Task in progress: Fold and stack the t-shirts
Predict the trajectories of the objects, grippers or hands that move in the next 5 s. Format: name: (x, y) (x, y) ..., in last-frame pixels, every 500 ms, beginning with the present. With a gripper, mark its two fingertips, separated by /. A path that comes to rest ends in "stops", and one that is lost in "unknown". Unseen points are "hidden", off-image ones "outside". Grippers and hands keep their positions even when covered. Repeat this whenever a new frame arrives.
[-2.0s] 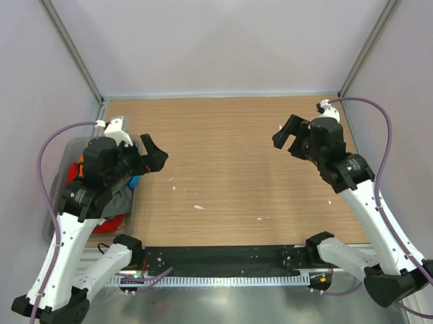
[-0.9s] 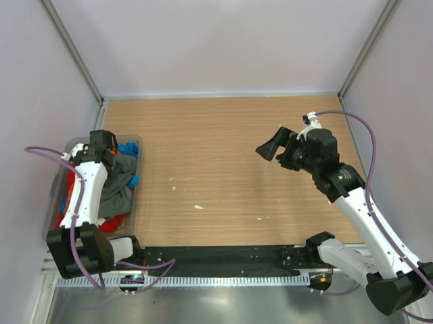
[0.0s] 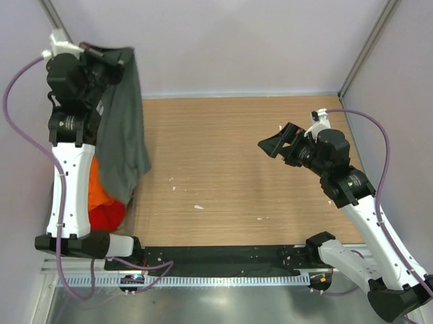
dark grey t-shirt: (120, 129) (164, 142) (208, 154) (244, 165) (244, 165) (244, 165) (244, 165) (244, 164) (248, 148) (255, 102) (239, 132)
robot's left gripper: (132, 49)/(132, 49) (190, 124)/(191, 124) (174, 181)/(189, 173) (186, 166)/(200, 160) (185, 165)/(199, 160) (192, 164)/(197, 162) (190, 164)/(195, 162) (184, 161)/(193, 158) (193, 162)/(193, 162) (188, 61)/(188, 61) (190, 163)/(190, 163)
robot's right gripper: (260, 143)/(277, 149) (268, 141)/(287, 150) (268, 155)/(287, 163) (286, 141)/(296, 146) (270, 159)/(280, 165) (270, 157)/(277, 164) (273, 160)/(273, 160) (280, 155)/(280, 155) (281, 156)/(281, 156) (312, 54)/(312, 54) (308, 153)/(308, 153)

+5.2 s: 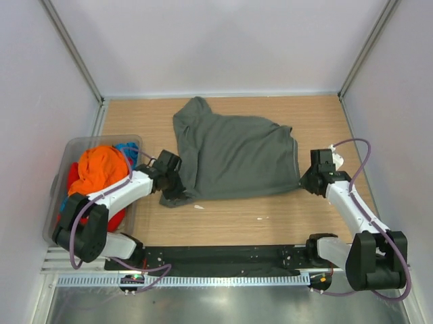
dark grey t-shirt: (229, 155) (225, 175) (225, 176) (225, 176) (236, 171) (251, 164) (253, 163) (251, 163) (250, 164) stops
robot's left gripper: (185, 197)/(185, 197) (176, 183)/(188, 177) (179, 176)/(192, 172) (172, 178)/(185, 176) (185, 150)/(199, 148) (198, 160)/(211, 158) (207, 167)/(219, 167) (198, 169)/(207, 169) (189, 174)/(199, 174) (183, 180)/(193, 180) (185, 173)/(198, 171)
robot's right gripper: (303, 185)/(304, 185) (302, 172)/(310, 179) (291, 151)/(300, 158) (288, 148)/(293, 151) (307, 134)/(307, 134) (314, 129)/(321, 135) (316, 161)/(322, 166) (315, 173)/(321, 178) (314, 176)/(320, 180) (316, 171)/(321, 176) (317, 173)/(322, 177)

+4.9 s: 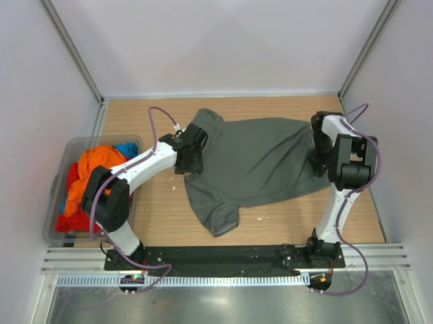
dark grey t-shirt: (248, 165) (248, 165) (247, 165) (246, 165) (245, 165) (244, 164) (242, 163) (241, 164) stops
robot's left gripper: (185, 172)/(198, 171) (185, 173)/(198, 172) (180, 174)/(194, 172) (182, 198)/(195, 195) (192, 212)/(203, 208) (188, 205)/(188, 205) (184, 195)/(194, 193) (177, 222)/(183, 222) (180, 217)/(191, 215) (198, 208)/(205, 208) (206, 215)/(214, 216)
robot's right gripper: (316, 172)/(322, 177) (322, 178)/(324, 180) (329, 182)/(329, 182) (321, 195)/(321, 195) (319, 194)/(320, 194) (316, 195)/(317, 196) (305, 191)/(305, 192) (303, 194)/(303, 194) stops

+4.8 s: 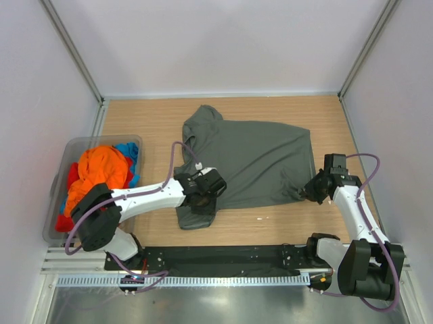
dark grey t-shirt: (239, 165) (239, 165) (239, 165) (239, 165) (239, 165) (239, 165) (239, 165) (239, 165) (249, 131) (230, 143) (242, 155)
robot's left gripper: (204, 213)/(212, 214) (209, 219)/(216, 220) (219, 227)/(224, 228) (204, 219)/(212, 219) (176, 218)/(187, 213) (178, 223)/(183, 220) (179, 222)/(185, 218) (183, 224)/(183, 224) (184, 103)/(184, 103) (140, 103)/(140, 103) (172, 93)/(172, 93)
robot's right gripper: (302, 195)/(302, 195) (301, 195)/(302, 195) (301, 195)/(301, 195) (301, 196)/(301, 196) (301, 195)/(301, 196) (301, 195)/(301, 195) (301, 196)/(301, 196) (302, 196)/(302, 196) (339, 92)/(339, 92) (364, 114)/(364, 114) (352, 102)/(352, 103)

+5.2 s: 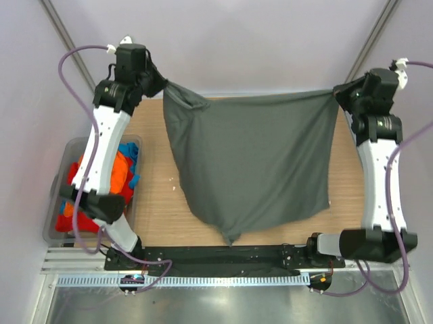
dark grey t-shirt: (250, 158) (243, 101) (244, 130) (241, 164) (241, 164) (242, 161) (243, 158) stops
robot's left gripper: (167, 81)/(167, 81) (157, 47)/(157, 47) (181, 157)/(181, 157) (179, 193)/(179, 193) (180, 194)/(180, 194) (184, 173)/(184, 173) (185, 157)/(185, 157) (189, 154)/(189, 154) (183, 155)/(192, 153) (188, 181)/(197, 179) (176, 188)/(185, 188)
robot's right gripper: (338, 88)/(338, 88) (354, 48)/(354, 48) (327, 151)/(327, 151) (316, 196)/(316, 196) (319, 197)/(319, 197) (320, 190)/(321, 190) (320, 185)/(320, 185) (318, 181)/(318, 181) (319, 168)/(323, 173) (312, 182)/(316, 187) (312, 187)/(316, 191)

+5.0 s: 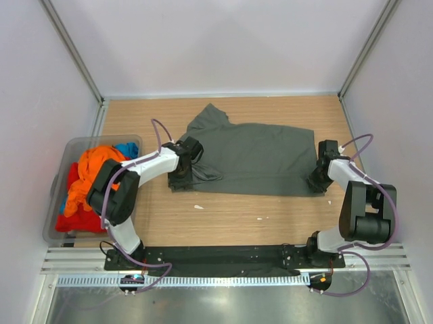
robot's left gripper: (176, 188)/(185, 188) (174, 180)/(183, 180) (167, 154)/(176, 149) (163, 156)/(171, 150) (158, 157)/(166, 152) stops
robot's right gripper: (312, 187)/(316, 191) (315, 184)/(320, 188) (258, 155)/(266, 155) (211, 173)/(217, 168) (212, 181)/(216, 175) (215, 180)/(218, 176) (214, 182)/(218, 177) (214, 181)/(217, 177) (217, 182)/(218, 180) (219, 175)/(219, 175) (223, 160)/(223, 160)

